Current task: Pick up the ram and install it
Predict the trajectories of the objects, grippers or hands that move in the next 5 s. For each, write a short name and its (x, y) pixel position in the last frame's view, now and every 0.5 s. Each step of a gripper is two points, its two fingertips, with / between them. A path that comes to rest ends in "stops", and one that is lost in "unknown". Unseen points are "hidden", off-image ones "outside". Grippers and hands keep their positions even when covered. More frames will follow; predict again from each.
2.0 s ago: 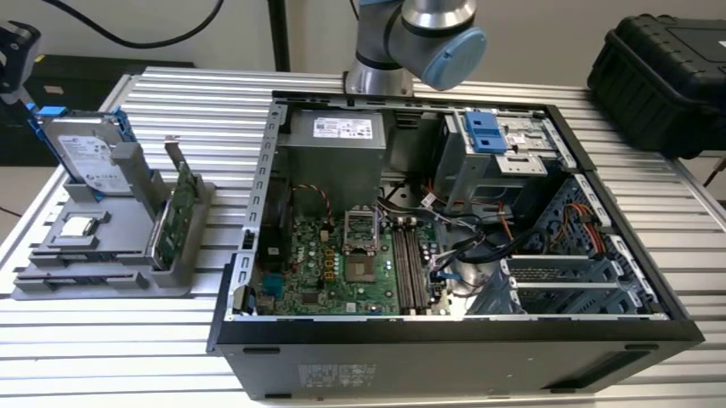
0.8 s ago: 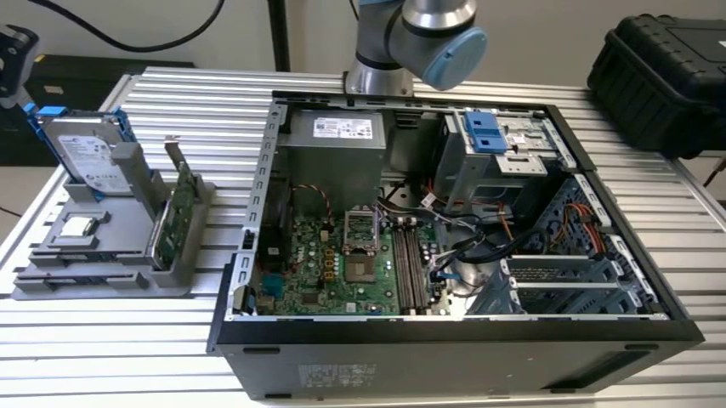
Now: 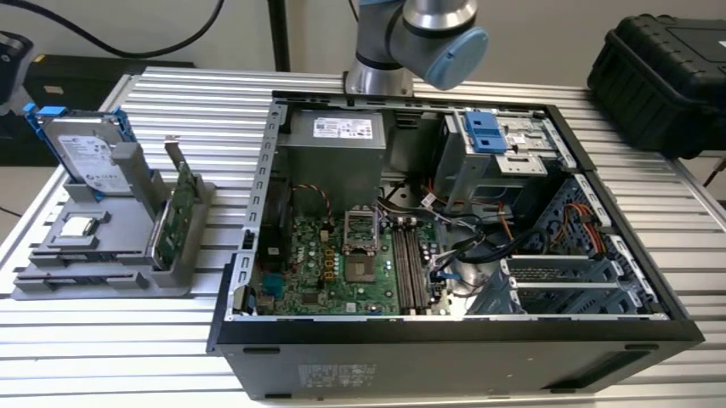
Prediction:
gripper: (12, 130)/(12, 130) (7, 135)/(7, 135) (3, 141)/(3, 141) outside outside outside outside stops

